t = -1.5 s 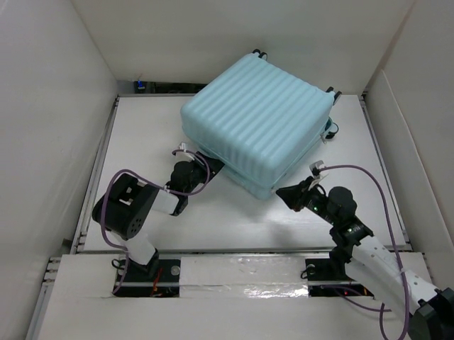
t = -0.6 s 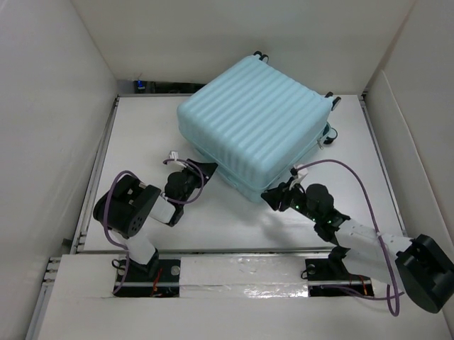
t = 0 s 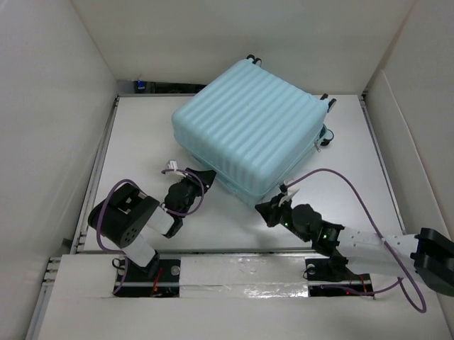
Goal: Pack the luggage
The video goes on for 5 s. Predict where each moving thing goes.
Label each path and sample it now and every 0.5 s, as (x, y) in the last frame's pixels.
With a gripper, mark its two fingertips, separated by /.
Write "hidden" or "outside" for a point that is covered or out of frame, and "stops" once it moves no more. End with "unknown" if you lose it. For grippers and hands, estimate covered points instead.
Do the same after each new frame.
light blue hard-shell suitcase: (250, 130) (254, 131) (258, 133) (260, 133) (260, 133) (258, 134) (256, 136) (249, 137) (229, 136) stops
robot's left gripper: (211, 174)/(213, 171) (218, 175)/(221, 173) (227, 180)/(230, 178) (227, 182)/(230, 181) (227, 182)/(231, 181) (227, 182)/(231, 181) (229, 184)/(233, 182) (241, 196)/(246, 195) (260, 200)/(260, 200) (247, 187)/(249, 187) (219, 204)/(228, 200)
robot's right gripper: (255, 206)/(255, 206) (237, 208)/(237, 208) (228, 188)/(228, 188) (256, 213)/(262, 212) (266, 216)/(274, 216) (311, 156)/(311, 156) (329, 159)/(329, 159) (304, 148)/(304, 148) (283, 129)/(286, 129) (289, 175)/(289, 175) (275, 196)/(280, 194)

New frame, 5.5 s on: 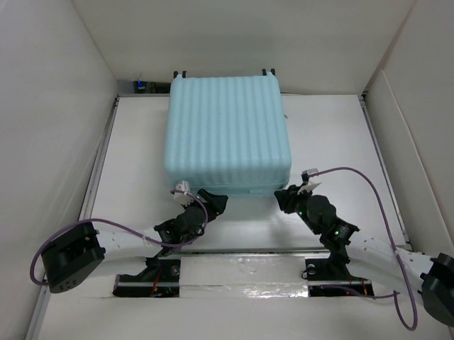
light blue hard-shell suitcase: (228, 135) (228, 135) (227, 134) (220, 132) (220, 132) (220, 132) (230, 135) (242, 132) (253, 137) (255, 138) (263, 141)
robot's left gripper: (215, 200)/(223, 196) (215, 197)/(223, 193) (224, 191)/(225, 191) (245, 191)/(245, 191) (179, 162)/(188, 156) (123, 145)/(129, 131) (161, 153)/(168, 141) (173, 150)/(176, 138) (183, 162)/(191, 151) (188, 163)/(195, 153) (191, 162)/(200, 152)
robot's right gripper: (275, 190)/(281, 189) (275, 190)/(278, 189) (272, 189)/(272, 189) (252, 191)/(252, 191) (258, 191)/(258, 191) (258, 192)/(258, 192) (262, 192)/(262, 192) (266, 186)/(266, 186) (277, 189)/(277, 189) (225, 202)/(225, 202) (210, 206)/(210, 206)

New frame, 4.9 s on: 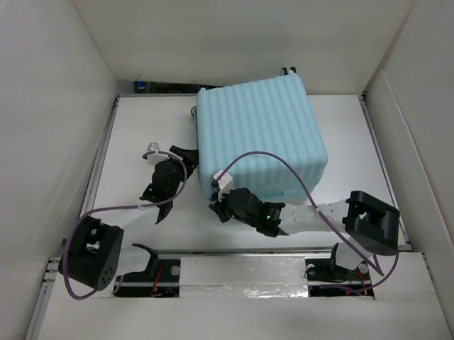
light blue hard-shell suitcase: (260, 140) (274, 146) (279, 149) (280, 150) (279, 150) (269, 147) (266, 144) (268, 143) stops
robot's left gripper: (191, 162)/(199, 152) (181, 144)/(192, 131) (194, 127)/(206, 113) (205, 123)/(213, 108) (206, 116)/(206, 107) (188, 117)/(192, 107) (185, 117)/(190, 107) (181, 105)/(185, 97) (186, 95)/(188, 93) (182, 120)/(192, 105) (194, 118)/(201, 106)
robot's right gripper: (208, 206)/(208, 206) (243, 224)/(243, 224) (260, 229)/(260, 229) (261, 229)/(261, 229) (262, 228)/(262, 228) (265, 218)/(265, 218) (266, 217)/(266, 217) (267, 215)/(267, 215) stops

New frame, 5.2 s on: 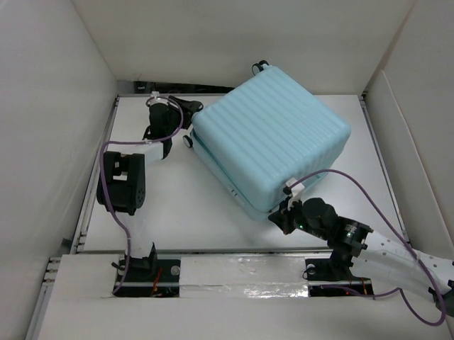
light blue hard-shell suitcase: (269, 142) (270, 140) (267, 142) (266, 143) (268, 143) (263, 140) (258, 142) (261, 144) stops
robot's left gripper: (196, 112)/(199, 104) (197, 109)/(200, 101) (190, 115)/(193, 107) (187, 120)/(190, 112) (187, 125)/(190, 118) (180, 123)/(185, 116) (176, 112)/(181, 105) (181, 122)/(186, 116) (183, 133)/(187, 126) (182, 135)/(186, 128) (176, 138)/(181, 131)
robot's right gripper: (269, 214)/(269, 214) (270, 212)/(270, 212) (266, 211)/(286, 200) (300, 181)/(309, 178) (291, 178)/(315, 175) (288, 157)/(313, 155) (273, 150)/(296, 142) (276, 151)/(297, 142) (293, 163)/(310, 158) (311, 169)/(318, 168) (302, 166)/(320, 165)

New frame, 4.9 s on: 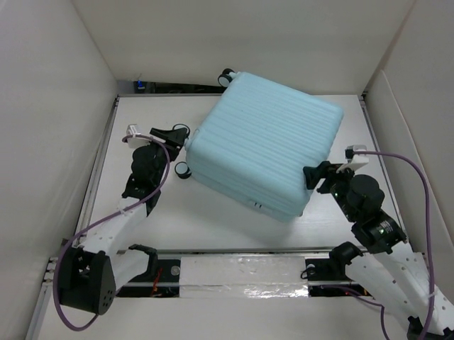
light blue hard-shell suitcase: (263, 145) (260, 145) (258, 142) (251, 136) (251, 136) (251, 136) (251, 136) (251, 136) (251, 136) (254, 131) (256, 127)
robot's left gripper: (177, 136)/(182, 129) (176, 141)/(180, 134) (161, 138)/(172, 122) (213, 156)/(213, 156) (232, 202)/(234, 202) (237, 200)/(241, 201) (238, 197)/(244, 197) (238, 195)/(243, 196) (242, 194)/(247, 195) (251, 195)/(256, 196) (253, 191)/(259, 192)
robot's right gripper: (303, 166)/(320, 165) (298, 167)/(316, 165) (291, 160)/(309, 157) (287, 156)/(308, 152) (299, 186)/(299, 186) (286, 202)/(294, 200) (283, 201)/(292, 199) (283, 201)/(287, 200) (284, 202)/(285, 202) (271, 205)/(273, 204) (258, 191)/(259, 191)

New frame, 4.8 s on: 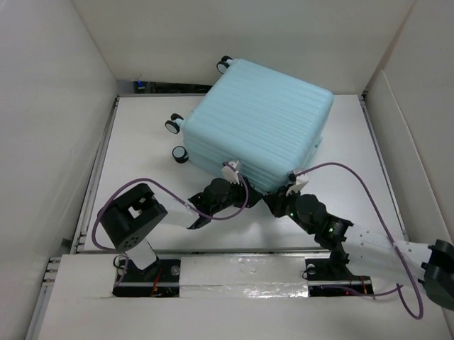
light blue hard-shell suitcase: (256, 127) (255, 127) (255, 127) (255, 127) (255, 127) (255, 129) (254, 133) (255, 137) (255, 137) (255, 135) (259, 133)
robot's left gripper: (255, 193)/(260, 194) (214, 163)/(226, 162) (153, 137)/(164, 122) (165, 123)/(176, 107) (176, 118)/(183, 105) (178, 117)/(183, 105) (178, 144)/(185, 135) (179, 156)/(185, 151) (179, 156)/(186, 150) (180, 156)/(186, 151) (182, 150)/(190, 144)
robot's right gripper: (262, 198)/(264, 197) (258, 192)/(259, 192) (258, 198)/(258, 198) (250, 206)/(260, 202) (248, 208)/(261, 201) (257, 201)/(272, 198) (259, 193)/(276, 188) (279, 194)/(292, 192) (288, 193)/(299, 192) (289, 190)/(291, 189) (281, 182)/(281, 182)

